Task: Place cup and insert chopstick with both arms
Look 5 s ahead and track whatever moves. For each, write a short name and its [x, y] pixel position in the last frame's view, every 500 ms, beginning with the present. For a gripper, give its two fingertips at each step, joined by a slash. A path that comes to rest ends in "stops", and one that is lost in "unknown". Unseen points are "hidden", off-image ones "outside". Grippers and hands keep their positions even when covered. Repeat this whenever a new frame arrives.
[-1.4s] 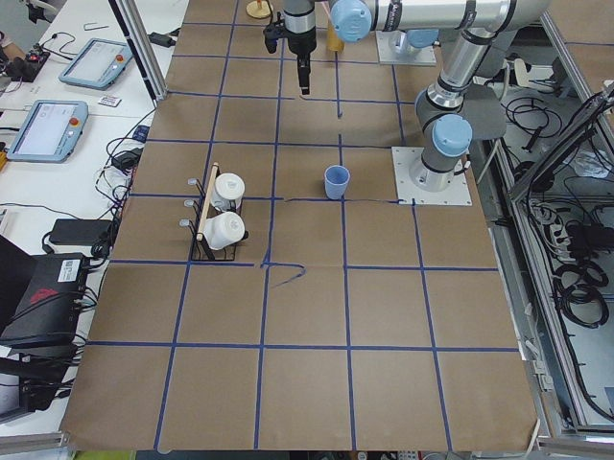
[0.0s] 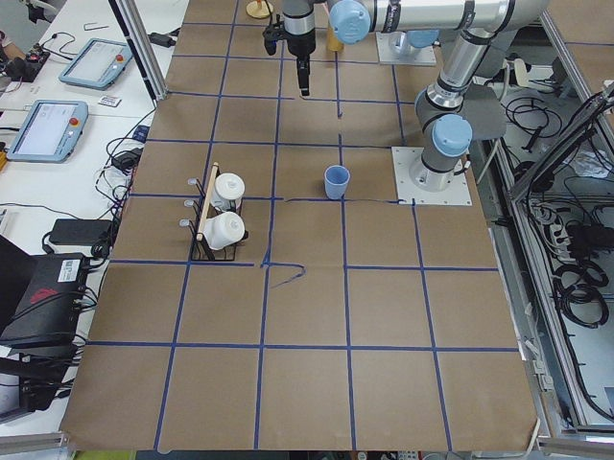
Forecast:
robot's left gripper: [306, 96]/[306, 77] [299, 106]/[299, 87] [291, 130]/[292, 112] [288, 153]/[291, 135] [289, 167]/[295, 150] [297, 174]/[302, 156] [300, 174]/[304, 161] [301, 172]/[303, 162] [306, 170]/[305, 159] [314, 173]/[313, 163] [315, 171]/[315, 170]
robot's right gripper: outside outside [315, 1]/outside [318, 7]/outside [323, 12]/[316, 5] [324, 15]/[319, 9] [324, 15]/[321, 12] stops

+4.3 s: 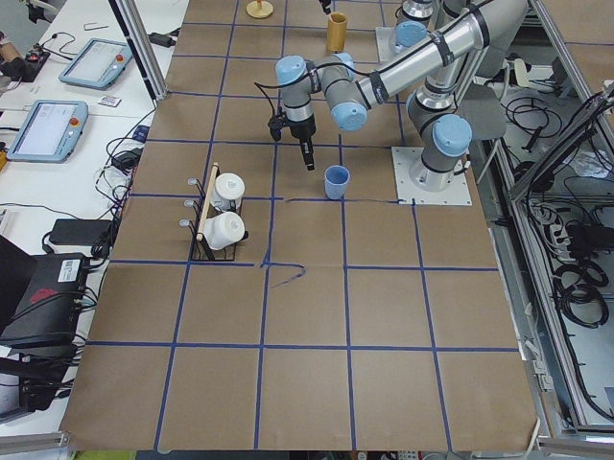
light blue cup: [337, 182] [337, 182] [337, 182] [337, 182] [337, 182] [337, 182] [336, 182] [336, 182] [318, 152] [298, 116] [299, 102]
robot's left gripper: [312, 171]/[310, 161] [316, 173]/[315, 168] [314, 170]/[314, 170] [314, 170]/[314, 169] [314, 169]/[314, 165] [333, 169]/[330, 155] [341, 172]/[339, 163] [338, 169]/[338, 169] [314, 143]/[314, 142] [294, 99]/[293, 99] [288, 83]/[287, 83]
robot's right gripper: [328, 17]/[326, 15] [327, 16]/[325, 14] [325, 13]/[325, 12] [324, 7]/[323, 6] outside outside outside outside outside outside outside

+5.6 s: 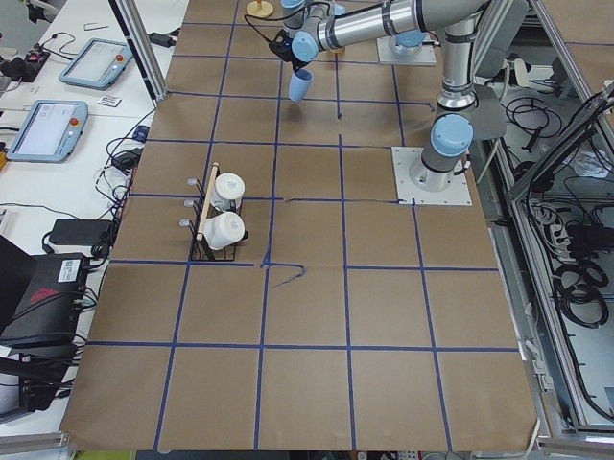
pink chopstick: hidden hidden hidden hidden [272, 11] [282, 23] [298, 40] [299, 46] [300, 50] [300, 55] [299, 64]
robot's left gripper: [296, 73]/[295, 73] [303, 69]/[302, 68] [305, 69]/[294, 60] [299, 73]/[286, 57] [307, 71]/[302, 52] [321, 65]/[319, 46] [308, 67]/[308, 49] [300, 68]/[301, 50] [293, 67]/[294, 47] [290, 68]/[290, 48] [288, 73]/[287, 53]
robot's right gripper: outside outside outside outside outside [284, 7]/[284, 6] [299, 25]/[299, 24] [303, 34]/[303, 32] [303, 38]/[303, 37] [304, 39]/[304, 27] [319, 31]/[318, 18]

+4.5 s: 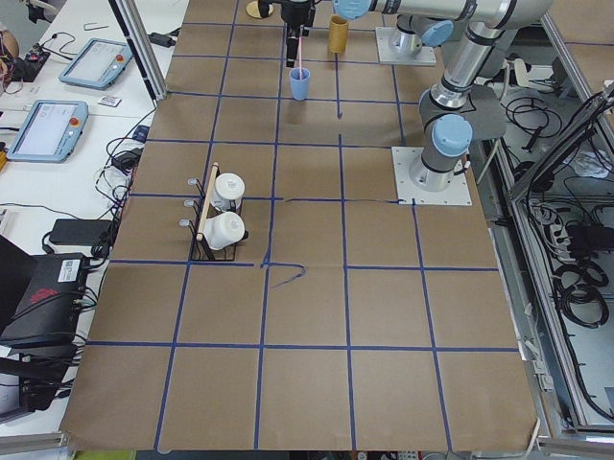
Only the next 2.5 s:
robot's left gripper: [290, 68]/[291, 48] [288, 72]/[288, 52] [285, 78]/[284, 58] stops
robot's right gripper: [304, 39]/[303, 28] [317, 32]/[316, 19] [340, 23]/[339, 9] [337, 15]/[337, 1] outside outside

